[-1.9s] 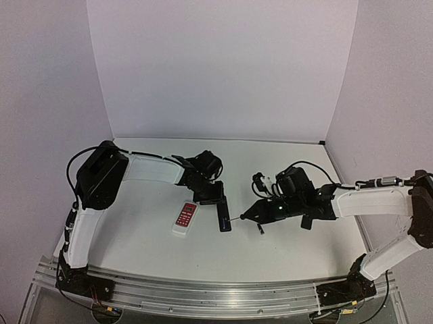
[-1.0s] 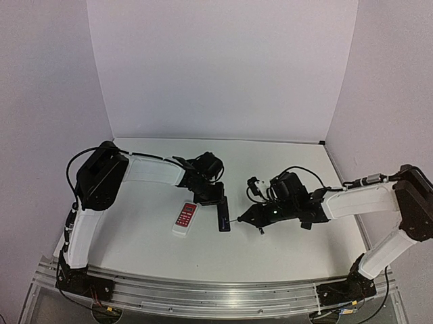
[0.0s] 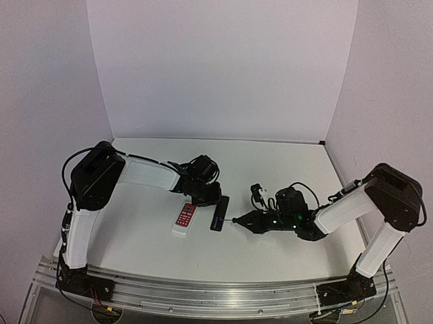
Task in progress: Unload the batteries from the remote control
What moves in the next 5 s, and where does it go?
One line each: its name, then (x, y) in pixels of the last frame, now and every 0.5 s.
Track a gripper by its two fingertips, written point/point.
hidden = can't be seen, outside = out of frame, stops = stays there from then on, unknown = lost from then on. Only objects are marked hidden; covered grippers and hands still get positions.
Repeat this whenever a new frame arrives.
black remote control: (220, 213) (219, 213) (223, 216) stops
small dark battery: (216, 221) (214, 213) hidden hidden hidden (198, 201) (198, 201) hidden (198, 201) stops
black and yellow screwdriver: (242, 221) (238, 225) (233, 225) (244, 214) (279, 204) (295, 209) (289, 211) (277, 222) (272, 223) (268, 223) (268, 223)
robot's left gripper: (216, 207)/(218, 206) (216, 206)/(217, 206) (218, 211)/(220, 211) (221, 212)/(225, 212) (206, 210)/(221, 209) (189, 184)/(215, 182) (180, 196)/(206, 196) (188, 202)/(212, 203) (204, 198)/(227, 203) (219, 204)/(242, 213) (223, 208)/(235, 213)
robot's right gripper: (239, 220)/(241, 220) (237, 225)/(238, 225) (233, 224)/(235, 224) (239, 213)/(241, 213) (281, 203)/(284, 203) (288, 204)/(291, 204) (283, 206)/(287, 208) (284, 221)/(293, 225) (284, 217)/(304, 224) (296, 215)/(317, 221) (306, 217)/(327, 225)

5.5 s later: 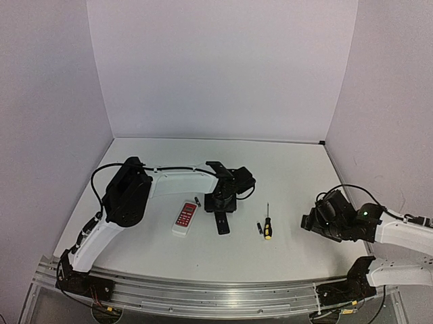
black battery cover: (306, 222) (306, 222) (306, 222) (306, 222) (306, 222) (306, 222) (305, 222) (306, 217) (304, 213) stops
robot's left gripper: (211, 208)/(223, 208) (194, 206)/(213, 204) (197, 178)/(227, 175) (148, 163)/(175, 158) (156, 171)/(181, 168) (165, 176)/(189, 174) (165, 176)/(188, 174) (169, 177)/(192, 176) (196, 178)/(214, 178) (203, 193)/(222, 196) (200, 198)/(220, 202)
robot's right gripper: (308, 219)/(328, 228) (306, 221)/(327, 228) (302, 211)/(322, 219) (305, 215)/(324, 221) (299, 220)/(313, 224) (300, 220)/(311, 223) (300, 221)/(309, 222) (303, 220)/(310, 221) (299, 211)/(307, 211) stops

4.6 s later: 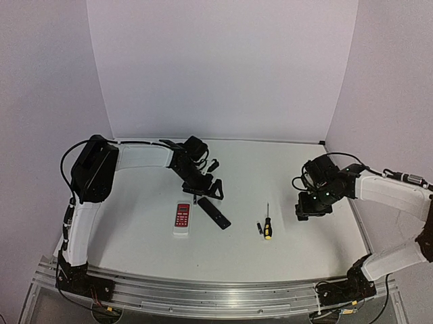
black remote control: (214, 213) (214, 213) (214, 214) (221, 215) stops
small dark battery: (195, 199) (191, 199) hidden (165, 197) (162, 197) (163, 197) hidden hidden hidden hidden hidden
black battery cover: (302, 214) (301, 214) (299, 215) (292, 218) (275, 218) (251, 211) (240, 213) (237, 217) stops
robot's left gripper: (202, 194)/(221, 198) (200, 199)/(220, 204) (193, 208)/(212, 211) (200, 213)/(217, 215) (195, 207)/(213, 209) (192, 203)/(207, 203) (191, 212)/(203, 212) (193, 212)/(203, 212) stops
robot's right gripper: (298, 212)/(305, 212) (296, 212)/(304, 212) (294, 213)/(301, 213) (290, 216)/(297, 215) (270, 216)/(275, 213) (248, 209)/(251, 204) (241, 216)/(243, 210) (241, 216)/(243, 211) (241, 218)/(243, 212) (239, 219)/(241, 213) (238, 219)/(240, 213)

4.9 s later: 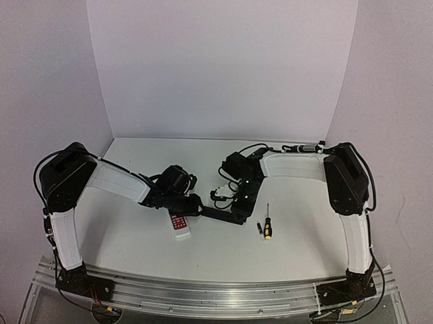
robot's right gripper: (238, 219)/(240, 213) (237, 220)/(239, 214) (237, 220)/(239, 214) (237, 220)/(239, 214) (235, 223)/(239, 213) (231, 220)/(238, 205) (242, 201)/(260, 196) (243, 203)/(257, 209) (239, 212)/(250, 218) (238, 214)/(247, 219) (237, 215)/(245, 219)

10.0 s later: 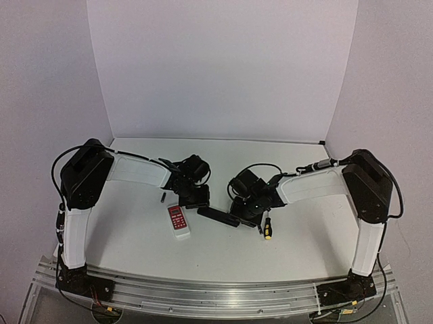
robot's left gripper: (199, 207)/(207, 206) (199, 207)/(207, 206) (199, 207)/(207, 206) (199, 208)/(207, 207) (198, 207)/(205, 206) (197, 207)/(208, 206) (188, 199)/(210, 199) (162, 162)/(190, 159) (130, 194)/(155, 189) (128, 197)/(153, 190) (132, 198)/(156, 191)
robot's right gripper: (230, 217)/(242, 222) (230, 218)/(241, 222) (230, 219)/(240, 222) (230, 219)/(238, 222) (231, 217)/(237, 221) (238, 221)/(251, 226) (230, 212)/(252, 205) (223, 218)/(235, 197) (221, 222)/(230, 205) (222, 225)/(228, 212) (223, 221)/(227, 215)

